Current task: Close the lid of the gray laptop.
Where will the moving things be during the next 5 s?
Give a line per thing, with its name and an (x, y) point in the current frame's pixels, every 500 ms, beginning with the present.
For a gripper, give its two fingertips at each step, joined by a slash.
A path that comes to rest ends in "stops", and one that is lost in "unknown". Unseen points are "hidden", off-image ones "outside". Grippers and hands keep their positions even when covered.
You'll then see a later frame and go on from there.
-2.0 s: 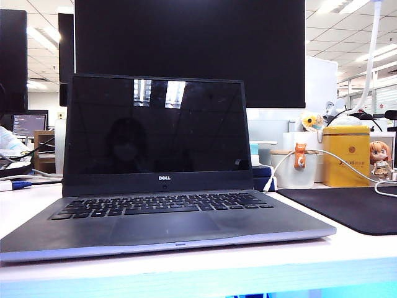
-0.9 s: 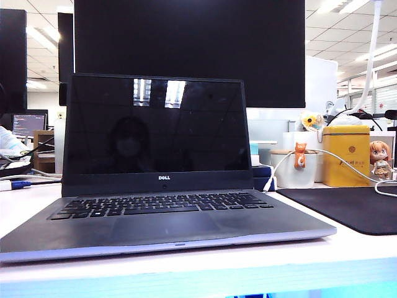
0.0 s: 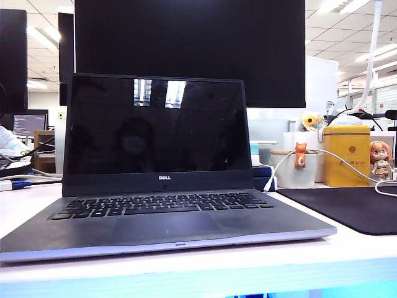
gray Dell laptop: (159, 173) (159, 173) (159, 173) (159, 173) (159, 173) (159, 172) (159, 168) (159, 164) stops
robot's left gripper: outside (91, 6)/(92, 5) (89, 43)/(90, 43) (96, 61)/(97, 61) (98, 89)/(99, 89) (97, 90)/(98, 89) (113, 80)/(113, 80) (111, 59)/(112, 59) (113, 46)/(114, 46) (122, 79)/(122, 79) (129, 79)/(129, 78)
robot's right gripper: outside outside (360, 19)/(360, 19) outside outside outside outside outside outside outside outside

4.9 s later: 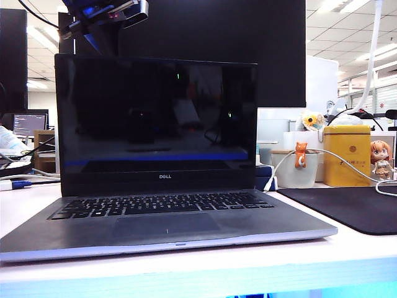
robot's left gripper: (126, 79)/(127, 79) (151, 74)/(152, 73) (128, 40)/(129, 39) (120, 67)/(121, 67) (124, 74)/(125, 73) (129, 53)/(130, 52) (117, 23)/(118, 23) (108, 67)/(109, 66) (115, 73)/(116, 72) (105, 80)/(106, 80) (104, 94)/(105, 93)

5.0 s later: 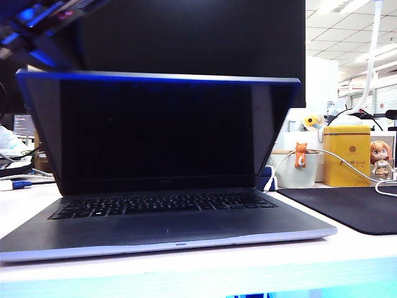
gray Dell laptop: (160, 163) (160, 182) (161, 205) (161, 207) (161, 207) (162, 210) (162, 219) (164, 222) stops
robot's left gripper: (101, 93)/(102, 92) (127, 114)/(128, 113) (116, 158)/(117, 158) (90, 143)/(92, 143) (101, 133)/(102, 133) (95, 167)/(96, 167) (90, 183)/(92, 183) (61, 82)/(62, 81) outside outside outside
robot's right gripper: outside outside outside outside (322, 9)/(322, 9) outside outside outside outside outside outside

